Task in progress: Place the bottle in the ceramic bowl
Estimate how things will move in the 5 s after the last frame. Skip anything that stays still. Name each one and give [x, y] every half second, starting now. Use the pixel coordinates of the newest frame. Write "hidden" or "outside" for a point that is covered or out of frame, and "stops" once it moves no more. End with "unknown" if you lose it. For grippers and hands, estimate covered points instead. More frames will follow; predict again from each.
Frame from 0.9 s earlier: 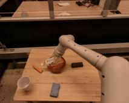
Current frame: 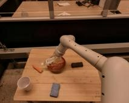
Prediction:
clear plastic bottle with white label: [51, 60] [52, 60] [52, 60] [52, 60] [52, 59] [53, 59] [53, 60] [55, 63] stops

